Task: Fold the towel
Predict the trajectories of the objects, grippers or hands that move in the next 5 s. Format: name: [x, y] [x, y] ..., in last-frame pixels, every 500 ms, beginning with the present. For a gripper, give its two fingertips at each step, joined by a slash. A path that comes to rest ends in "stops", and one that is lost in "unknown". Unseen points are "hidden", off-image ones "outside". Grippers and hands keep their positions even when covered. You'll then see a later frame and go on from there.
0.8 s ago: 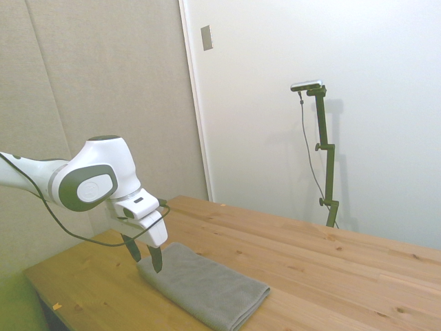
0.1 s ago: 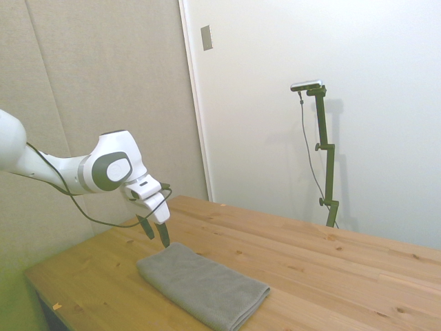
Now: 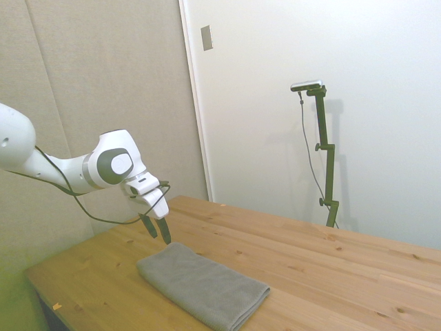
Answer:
gray towel: [203, 285] [203, 285] [203, 285] [203, 285] [203, 285] [203, 285] [201, 281] [199, 276] [205, 275] [216, 279] [223, 285]
gripper: [168, 241]/[155, 235] [155, 245]/[147, 246] [159, 248]/[151, 252] [166, 250]/[158, 254] [166, 252]/[158, 256] [163, 255]/[158, 257] [161, 252]/[159, 253] [162, 231]/[162, 231] [181, 230]/[181, 230] [208, 239]/[208, 239] [231, 260]/[231, 260]

